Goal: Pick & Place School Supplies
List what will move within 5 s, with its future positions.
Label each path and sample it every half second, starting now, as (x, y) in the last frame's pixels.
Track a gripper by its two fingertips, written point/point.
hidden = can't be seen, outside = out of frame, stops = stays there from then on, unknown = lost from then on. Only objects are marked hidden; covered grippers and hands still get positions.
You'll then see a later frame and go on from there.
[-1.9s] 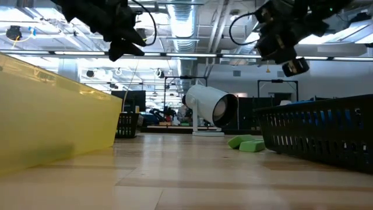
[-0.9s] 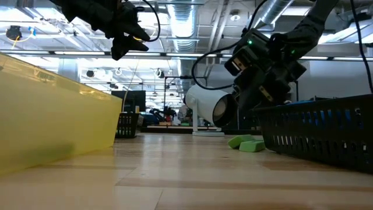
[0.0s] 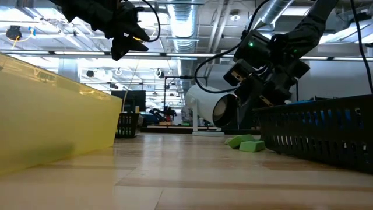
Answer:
green eraser: (240, 141) (240, 141) (233, 140) (219, 143) (216, 143) stops
green eraser: (238, 141) (238, 141) (229, 141) stops
robot's left gripper: (148, 50)/(149, 41) (148, 51)/(149, 41) (146, 54)/(147, 45) (143, 60)/(144, 50) (145, 63)/(146, 53) (157, 81)/(159, 70) (160, 80)/(162, 71) stops
robot's right gripper: (242, 125)/(262, 141) (242, 125)/(262, 142) (222, 128)/(241, 147) (223, 136)/(224, 137) (199, 110)/(213, 128) (218, 128)/(226, 136) (223, 132)/(224, 133) (232, 137)/(232, 137) (221, 129)/(221, 129) (227, 135)/(227, 135) (229, 137)/(229, 137)

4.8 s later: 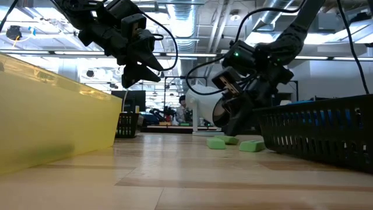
robot's left gripper: (160, 81)/(162, 71) (160, 81)/(162, 71) (161, 80)/(163, 71) (161, 80)/(163, 71) (169, 76)/(169, 65) (192, 87)/(193, 78) (169, 101)/(170, 95) (152, 78)/(153, 74) (148, 74)/(149, 70) stops
robot's right gripper: (231, 138)/(231, 138) (229, 137)/(229, 137) (238, 145)/(238, 145) (244, 150)/(244, 150) (242, 115)/(246, 119) (241, 84)/(249, 94) (232, 97)/(244, 106) (215, 116)/(230, 122) (220, 117)/(234, 122) (221, 122)/(235, 126) (223, 129)/(237, 133)

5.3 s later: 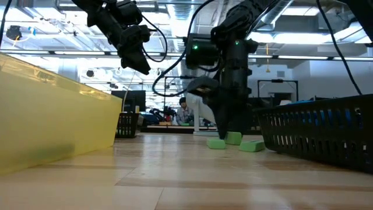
green eraser: (231, 138) (229, 136) (175, 75) (137, 92) hidden hidden hidden hidden hidden hidden hidden
robot's left gripper: (148, 74)/(149, 71) (148, 74)/(149, 71) (132, 82)/(135, 80) (121, 80)/(125, 76) (121, 80)/(125, 75) (133, 73)/(135, 67) (166, 53)/(167, 45) (214, 48)/(215, 38) (229, 105)/(231, 102) (208, 133)/(208, 133) (210, 131)/(210, 131)
robot's right gripper: (225, 139)/(238, 142) (222, 140)/(224, 140) (171, 75)/(172, 77) (135, 87)/(136, 89) (116, 95)/(122, 104) (123, 59)/(131, 76) (194, 48)/(197, 52) (241, 23)/(241, 23) (276, 21)/(276, 21) (273, 19)/(273, 19) (272, 18)/(272, 18)

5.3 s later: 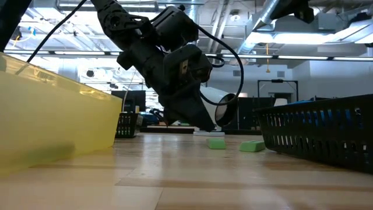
green eraser: (216, 143) (216, 143) (222, 143) (227, 143) (232, 143) stops
robot's left gripper: (213, 129)/(213, 129) (213, 132)/(213, 132) (213, 139)/(213, 139) (206, 146)/(206, 146) (186, 155)/(187, 154) (208, 125)/(208, 125) (213, 120)/(214, 120) (226, 115)/(226, 115) (228, 130)/(228, 129) (221, 137)/(221, 137) (226, 140)/(226, 139)

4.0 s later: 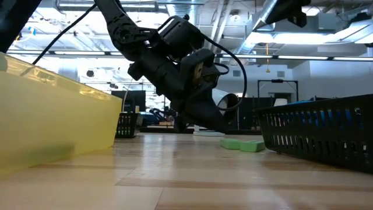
robot's left gripper: (228, 130)/(228, 129) (221, 137)/(221, 137) (226, 140)/(226, 139) (223, 147)/(223, 147) (211, 157)/(212, 156) (222, 140)/(223, 140) (228, 134)/(228, 134) (235, 134)/(235, 134) (232, 140)/(232, 140) (220, 151)/(220, 151) (222, 142)/(222, 142)

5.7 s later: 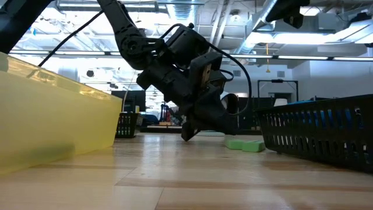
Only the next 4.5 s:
black plastic basket with blue contents: (322, 132) (322, 132) (322, 132) (322, 132) (322, 132) (322, 132) (322, 132) (320, 132) (321, 131) (332, 125)
robot's left gripper: (234, 142)/(234, 142) (220, 154)/(220, 154) (222, 154)/(222, 154) (222, 158)/(222, 158) (205, 169)/(205, 169) (202, 145)/(202, 145) (211, 59)/(211, 58) (187, 44)/(191, 32) (177, 54)/(181, 43) (177, 53)/(181, 44)
robot's right gripper: (266, 22)/(266, 22) (266, 22)/(266, 22) (266, 21)/(266, 21) (265, 21)/(265, 21) (265, 21)/(265, 21) (270, 27)/(270, 27) (308, 44)/(307, 44) (324, 90)/(330, 105) (331, 130)/(336, 138) (333, 125)/(334, 126)

